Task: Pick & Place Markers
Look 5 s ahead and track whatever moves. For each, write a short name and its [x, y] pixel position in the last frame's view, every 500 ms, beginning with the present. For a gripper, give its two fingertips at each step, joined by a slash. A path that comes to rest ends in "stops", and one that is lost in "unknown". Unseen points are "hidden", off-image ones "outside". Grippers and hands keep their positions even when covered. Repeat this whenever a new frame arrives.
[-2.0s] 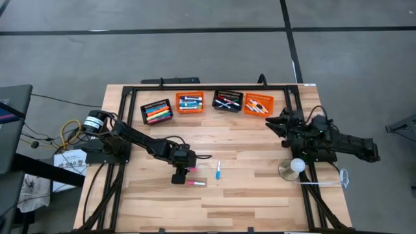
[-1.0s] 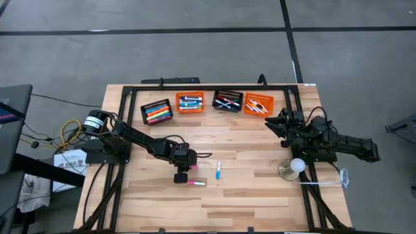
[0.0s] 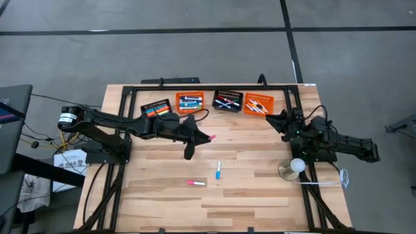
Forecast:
white marker with pink cap: [207, 140] [211, 135] [212, 133] [212, 132] [212, 129] stops
robot's left gripper: [210, 140]/[210, 142] [215, 133]/[214, 135] [215, 131]/[215, 133] [215, 128]/[215, 130] [215, 124]/[215, 126] [215, 123]/[215, 126] [215, 124]/[215, 126] [215, 124]/[215, 126] [215, 124]/[215, 126] [215, 123]/[215, 127] [215, 122]/[215, 131]
robot's right gripper: [266, 118]/[265, 116] [266, 118]/[266, 116] [266, 118]/[266, 115] [260, 130]/[260, 126] [239, 130]/[239, 126] [220, 140]/[219, 130] [209, 136]/[208, 126] [206, 132]/[206, 125] [206, 130]/[206, 129] stops

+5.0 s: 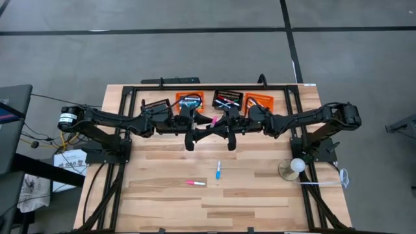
white marker with pink cap: [213, 125] [215, 126] [242, 116] [254, 107] [257, 104] stops
robot's left gripper: [215, 122]/[215, 131] [203, 120]/[203, 131] [195, 128]/[196, 136] [191, 132]/[192, 138] stops
robot's right gripper: [206, 128]/[206, 127] [209, 129]/[209, 128] [238, 119]/[239, 119] [255, 109]/[255, 108] [259, 104]/[260, 104] [263, 108]/[263, 107] [262, 110]/[264, 106] [258, 104]/[260, 100] [252, 102]/[253, 98] [264, 111]/[265, 107] [274, 120]/[273, 116]

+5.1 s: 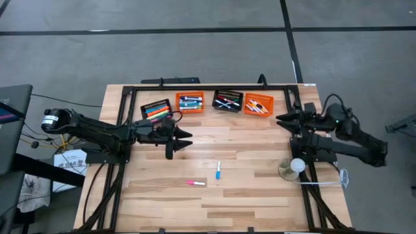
robot's left gripper: [193, 136]/[193, 143] [199, 148]/[198, 156] [198, 172]/[198, 180] [196, 181]/[196, 189] [196, 177]/[196, 186] [196, 178]/[195, 186] [196, 178]/[196, 187] [196, 176]/[196, 185] [197, 175]/[196, 184] [198, 174]/[197, 182] [198, 176]/[197, 179]

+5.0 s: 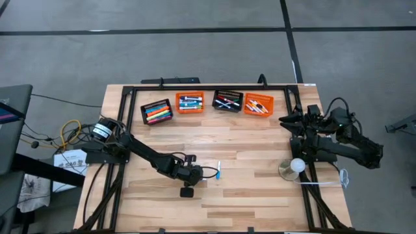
white marker with pink cap: [198, 179] [202, 169] [216, 146] [223, 129] [223, 121] [223, 120] stops
robot's left gripper: [198, 176]/[197, 179] [201, 170]/[201, 172] [218, 147]/[218, 149] [224, 129]/[224, 130] [224, 119]/[225, 120] [224, 119]/[225, 120] [224, 119]/[225, 120] [224, 118]/[225, 120] [224, 118]/[225, 120] [225, 120]/[225, 124] [222, 119]/[223, 131]
robot's right gripper: [280, 123]/[279, 120] [280, 123]/[279, 120] [280, 122]/[279, 119] [269, 119]/[267, 114] [252, 124]/[250, 115] [240, 122]/[237, 113] [225, 121]/[224, 112] [223, 120]/[222, 113] [223, 117]/[223, 116] [223, 116]/[222, 115] [223, 113]/[223, 113]

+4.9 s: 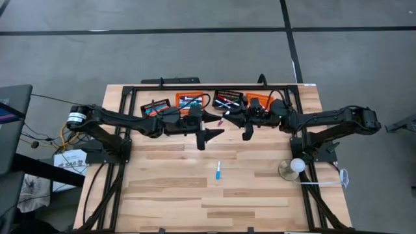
white marker with pink cap: [224, 119] [235, 109] [254, 101] [256, 100] [258, 101] [259, 101] stops
robot's left gripper: [223, 118]/[225, 130] [208, 119]/[210, 132] [185, 119]/[187, 131] [177, 120]/[179, 131] [177, 119]/[179, 130] [177, 118]/[179, 129] [177, 118]/[179, 129] [177, 118]/[179, 129] [177, 118]/[179, 129] [181, 124]/[181, 136] [203, 136]/[203, 149]
robot's right gripper: [223, 114]/[223, 113] [233, 106]/[233, 105] [249, 100]/[249, 99] [251, 95]/[251, 95] [254, 102]/[254, 102] [255, 104]/[255, 102] [255, 105]/[255, 103] [251, 101]/[252, 99] [252, 98]/[252, 96] [268, 110]/[268, 107] [270, 119]/[270, 117]

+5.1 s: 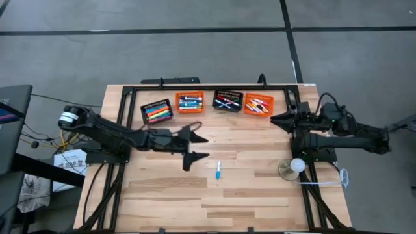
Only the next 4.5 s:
robot's left gripper: [207, 140]/[208, 153] [218, 159]/[219, 171] [221, 168]/[227, 176] [222, 168]/[227, 175] [221, 159]/[227, 166] [214, 160]/[223, 168] [214, 167]/[224, 174] [211, 167]/[221, 174] [213, 162]/[223, 169] [213, 163]/[223, 170]

